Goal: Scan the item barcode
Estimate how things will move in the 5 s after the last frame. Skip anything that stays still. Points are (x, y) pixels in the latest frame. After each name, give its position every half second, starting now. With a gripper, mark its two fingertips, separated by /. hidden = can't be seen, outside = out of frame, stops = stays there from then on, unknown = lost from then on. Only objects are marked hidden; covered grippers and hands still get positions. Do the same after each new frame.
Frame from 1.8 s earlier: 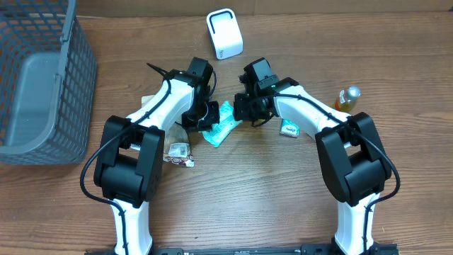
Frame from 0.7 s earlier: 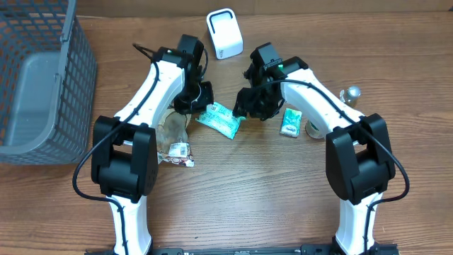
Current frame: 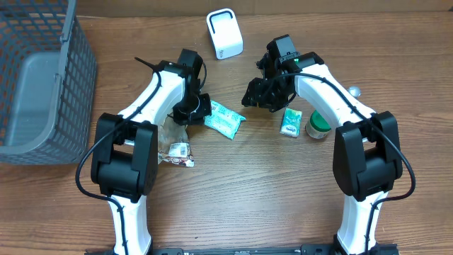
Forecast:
robot's left gripper: (202, 122)/(202, 122) (205, 113)/(205, 113) (205, 118)/(205, 118) (205, 119)/(205, 119) (205, 119)/(205, 119) (205, 119)/(205, 119) (204, 119)/(204, 119) (203, 119)/(203, 119) (202, 118)/(202, 118) (198, 84)/(201, 83) (129, 77)/(160, 67)
robot's right gripper: (245, 103)/(259, 105) (245, 103)/(258, 105) (244, 104)/(256, 105) (236, 115)/(247, 118) (231, 117)/(241, 119) (226, 116)/(233, 118) (225, 117)/(231, 118) (225, 119)/(229, 119) (225, 122)/(225, 122) (233, 120)/(233, 120) (236, 118)/(236, 118)

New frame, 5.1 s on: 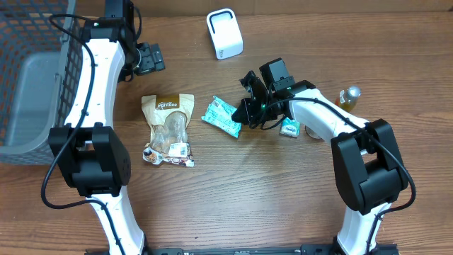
teal plastic packet: (223, 117) (225, 115) (225, 115) (224, 113) (232, 109) (236, 44) (234, 29) (232, 14) (235, 18) (236, 25) (235, 26)
robot's right gripper: (236, 118)/(236, 118) (238, 117)/(238, 117) (238, 116)/(238, 116) (237, 114)/(237, 114) (244, 109)/(244, 109) (250, 48)/(250, 48) (256, 17)/(256, 17) (241, 17)/(242, 16) (241, 26)/(241, 25) (239, 36)/(239, 36) (238, 41)/(238, 40)

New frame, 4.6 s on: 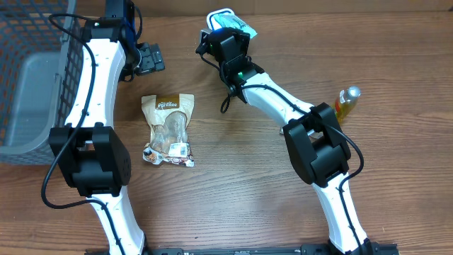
teal plastic packet: (236, 26) (235, 26) (234, 26) hidden (250, 105) (270, 106) (271, 111) (273, 116) (278, 124) stops
small green tissue pack: (291, 123) (291, 123) (291, 123) (291, 123) (291, 123) (291, 123) (294, 123) (297, 125) (299, 129) stops
robot's right gripper: (238, 36)/(238, 36) (238, 41)/(238, 40) (237, 36)/(237, 36) (255, 56)/(256, 56) (256, 104)/(256, 104) (272, 104)/(276, 104) (270, 102)/(279, 103) (260, 88)/(260, 88) (276, 110)/(276, 110) (241, 93)/(253, 92) (180, 117)/(203, 110)

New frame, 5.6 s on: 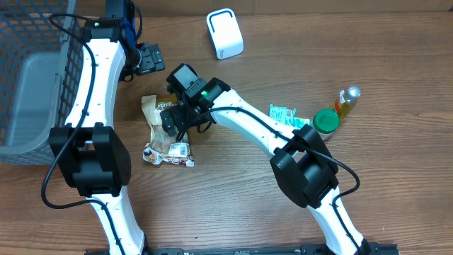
beige snack pouch with clear window: (168, 130) (168, 130) (172, 129) (183, 126) (196, 121) (218, 110) stops
robot's right gripper: (170, 128)/(197, 116) (174, 124)/(202, 113) (169, 115)/(193, 107) (174, 119)/(195, 112) (210, 110)/(232, 106) (223, 94)/(250, 91) (226, 93)/(256, 90) stops

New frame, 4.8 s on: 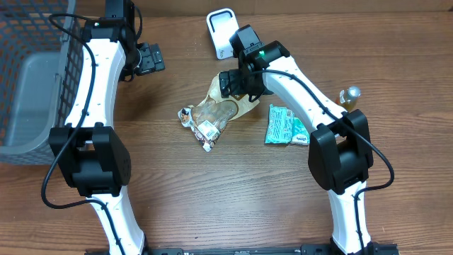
robot's left gripper: (125, 77)/(158, 67) (125, 77)/(158, 67) (125, 77)/(158, 67) (125, 77)/(158, 67) (125, 77)/(158, 67) (125, 77)/(158, 67) (161, 92)/(168, 89) (196, 105)/(196, 104) (197, 115)/(197, 115) stops
robot's right gripper: (226, 93)/(256, 90) (225, 93)/(256, 90) (226, 93)/(256, 90) (226, 93)/(256, 90) (225, 93)/(256, 90) (226, 93)/(256, 90) (226, 93)/(256, 90) (226, 95)/(256, 92) (226, 95)/(252, 92) (221, 100)/(243, 97) (218, 99)/(242, 95)

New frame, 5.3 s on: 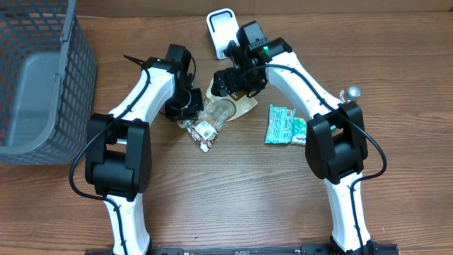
beige snack pouch with clear window: (217, 112) (215, 111) (213, 114) (202, 119) (194, 120) (181, 123) (183, 122) (190, 121) stops
robot's left gripper: (195, 117)/(195, 117) (194, 117)/(194, 117) (193, 117)/(194, 117) (190, 118)/(190, 118) (186, 103)/(186, 103) (160, 117)/(160, 117) (149, 124)/(149, 124) (153, 135)/(153, 135) (155, 135)/(156, 135) (157, 134)/(157, 134) (161, 133)/(161, 133)
robot's right gripper: (216, 93)/(241, 88) (221, 99)/(246, 93) (219, 107)/(239, 103) (209, 115)/(223, 115) (208, 115)/(221, 116) (207, 115)/(221, 116) (207, 115)/(221, 116) (209, 117)/(224, 117) (207, 118)/(222, 119) (199, 119)/(210, 122) (197, 119)/(204, 121)

